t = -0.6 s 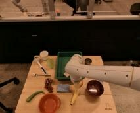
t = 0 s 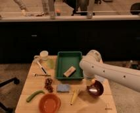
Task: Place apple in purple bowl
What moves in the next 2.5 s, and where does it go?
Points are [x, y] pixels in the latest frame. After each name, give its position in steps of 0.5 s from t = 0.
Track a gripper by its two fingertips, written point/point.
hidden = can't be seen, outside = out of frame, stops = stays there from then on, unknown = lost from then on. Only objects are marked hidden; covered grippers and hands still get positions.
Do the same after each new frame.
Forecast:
yellow-red apple: [92, 82] [95, 84] [95, 86] [95, 86] [95, 86] [96, 89]
robot's right gripper: [86, 80]/[86, 79] [89, 82]/[89, 81] [89, 84]/[89, 82] [89, 88]/[89, 79] [89, 91]/[90, 76] [89, 91]/[90, 76]

